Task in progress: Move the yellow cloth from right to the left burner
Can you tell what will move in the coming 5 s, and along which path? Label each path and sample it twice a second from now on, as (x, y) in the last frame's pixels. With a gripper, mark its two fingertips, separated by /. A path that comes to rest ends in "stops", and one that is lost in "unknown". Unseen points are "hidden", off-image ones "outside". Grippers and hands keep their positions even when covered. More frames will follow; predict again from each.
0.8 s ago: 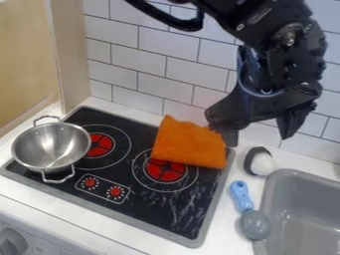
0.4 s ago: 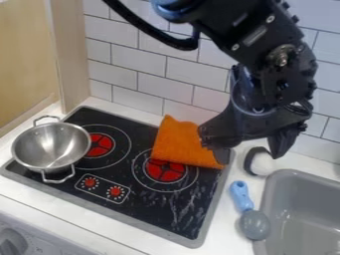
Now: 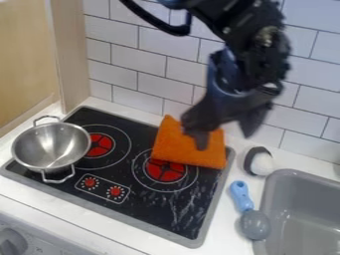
orange-yellow cloth: (190, 143) (190, 143) (190, 143) (190, 143) (190, 143) (189, 144) (186, 146) (171, 146) (142, 141) (105, 133) (86, 130)
steel wok: (51, 147) (51, 147) (51, 147) (51, 147) (51, 147) (51, 147) (51, 147) (51, 147) (49, 148) (42, 149) (30, 152)
black robot gripper: (202, 150)/(248, 137) (194, 146)/(234, 133) (186, 142)/(221, 129) (182, 147)/(213, 136) (178, 149)/(209, 138) (173, 152)/(203, 140) (169, 154)/(198, 142) (153, 155)/(183, 142) (123, 150)/(153, 137) (84, 141)/(113, 128) (65, 133)/(94, 121)

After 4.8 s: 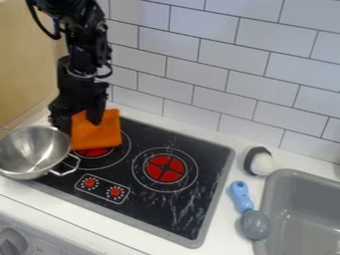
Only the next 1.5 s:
orange-yellow cloth: (87, 130) (84, 129) (82, 128) (80, 128)
black robot gripper: (66, 137)/(96, 125) (62, 128)/(93, 114) (59, 118)/(90, 103) (56, 110)/(87, 95)

